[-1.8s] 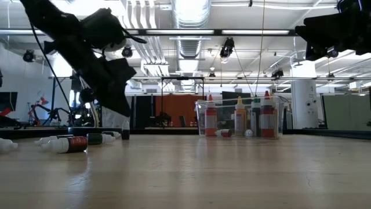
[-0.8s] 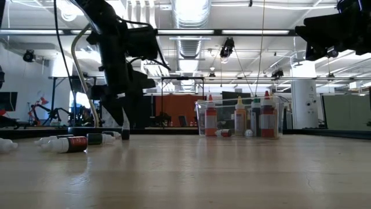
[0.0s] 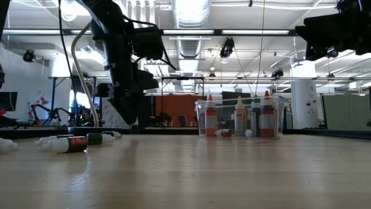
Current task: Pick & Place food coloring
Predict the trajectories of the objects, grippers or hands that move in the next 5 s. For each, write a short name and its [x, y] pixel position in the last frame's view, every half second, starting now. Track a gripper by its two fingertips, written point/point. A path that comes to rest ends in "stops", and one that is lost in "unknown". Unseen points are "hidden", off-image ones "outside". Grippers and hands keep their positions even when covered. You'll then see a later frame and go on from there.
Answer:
small purple food coloring bottle: [134, 125] [134, 129] [136, 129] [159, 107] [219, 83] [230, 103] [242, 126] [249, 133] stops
small dark food coloring bottle: [111, 135] [111, 135] [111, 135] [111, 135] [111, 135] [111, 135] [111, 135] [111, 135] [110, 135] [110, 135] [144, 110]
robot's left gripper: [131, 124]/[133, 124] [131, 125]/[138, 125] [135, 131]/[138, 131] [148, 121]/[150, 120] [226, 67]/[227, 66] [232, 101]/[235, 100] [228, 78]/[232, 76] [143, 101]/[146, 101] [108, 132]/[112, 133] [107, 140]/[111, 142] [150, 111]/[151, 111]

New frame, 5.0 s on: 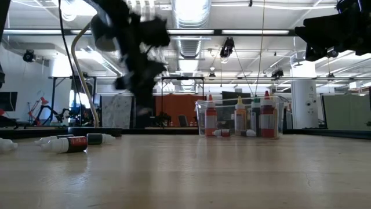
small dark food coloring bottle: [144, 110] [238, 58] [236, 133] [235, 133] stops
small green food coloring bottle: [101, 139] [101, 139] [101, 139] [101, 139] [101, 139] [119, 132] [212, 97] [248, 133] stops
robot's left gripper: [150, 111]/[151, 111] [241, 56]/[244, 54] [211, 48]/[216, 46] [125, 88]/[126, 86] [97, 131]/[100, 128] [101, 144]/[102, 144] [212, 50]/[213, 48] [209, 39]/[214, 31] [56, 83]/[39, 75] outside outside

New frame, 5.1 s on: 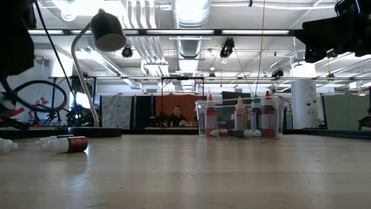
small blue food coloring bottle: [55, 141] [55, 141] [55, 141] [114, 143] [147, 143] stops
small white-capped food coloring bottle: [3, 146] [3, 146] [3, 146] [3, 146] [3, 146] [3, 146] [3, 146] [3, 146] [17, 143] [73, 134] hidden
small white-capped food coloring bottle: hidden hidden hidden hidden [235, 55] [232, 93] [228, 132] stops
small black food coloring bottle: hidden hidden hidden hidden [272, 139] [263, 139] [252, 139] stops
robot's left gripper: outside outside outside [165, 83]/[166, 81] [236, 51]/[240, 48] [221, 38]/[227, 33] [113, 82]/[105, 78] [8, 127]/outside [1, 160]/outside [125, 116]/[124, 116] [222, 45]/[225, 41]

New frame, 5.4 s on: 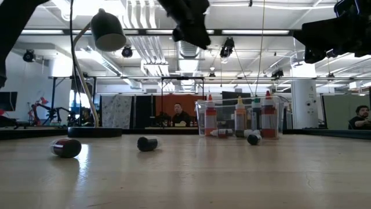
small blue food coloring bottle: [150, 143] [150, 143] [150, 143] [150, 143] [150, 143] [150, 143] [150, 143] [150, 143] [151, 143] [157, 143] [156, 143]
small dark bottle with red label: [66, 148] [66, 148] [66, 148] [123, 114] [180, 79] hidden hidden hidden hidden hidden hidden
robot's left gripper: [207, 48]/[211, 45] [125, 80]/[118, 76] [53, 103]/[20, 100] [62, 149]/[41, 152] [145, 114]/[144, 113] [229, 65]/[231, 63] [218, 50]/[222, 48] [160, 100]/[164, 99] [147, 138]/[156, 136] [155, 130]/[163, 126] [161, 126]/[155, 127]

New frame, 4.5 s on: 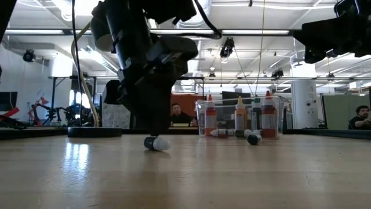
small blue food coloring bottle: [157, 143] [156, 143] [158, 144] [185, 120] [221, 97] hidden hidden hidden hidden hidden hidden
robot's left gripper: [155, 130]/[163, 126] [161, 126]/[155, 127] [163, 145]/[152, 149] [172, 140]/[170, 141] [229, 67]/[232, 65] [229, 34]/[234, 29] [236, 85]/[245, 78] [240, 113]/[250, 105] [239, 121]/[249, 117] [202, 86]/[211, 80] [169, 77]/[177, 71]
robot's right gripper: [300, 30]/[293, 35] [300, 30]/[293, 35] [300, 30]/[293, 35] [300, 30]/[293, 35] [300, 30]/[293, 35] [300, 30]/[293, 35] [300, 30]/[293, 35] [300, 30]/[293, 35] [300, 30]/[293, 35] [297, 2]/[291, 12] [256, 12]/[255, 21]

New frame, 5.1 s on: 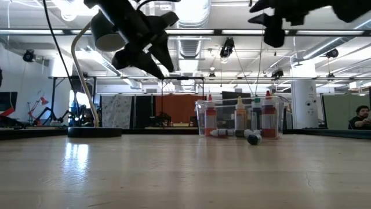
small black food coloring bottle: [254, 139] [254, 139] [254, 139] [254, 139] [254, 139] [252, 137] [250, 132] [247, 127] stops
robot's left gripper: [165, 76]/[173, 70] [140, 73]/[147, 67] [119, 81]/[126, 76] [115, 80]/[121, 75] [114, 81]/[121, 76] [114, 81]/[121, 75] [114, 81]/[121, 75] [115, 80]/[121, 75] [115, 80]/[122, 75] [131, 19]/[130, 4] outside
robot's right gripper: [250, 12]/[249, 20] [208, 10]/[208, 17] [238, 37]/[236, 42] [269, 93]/[255, 96] [272, 137]/[250, 133] [269, 145]/[257, 142] [227, 119]/[227, 119] [220, 74]/[226, 78] [208, 31]/[213, 41] outside outside

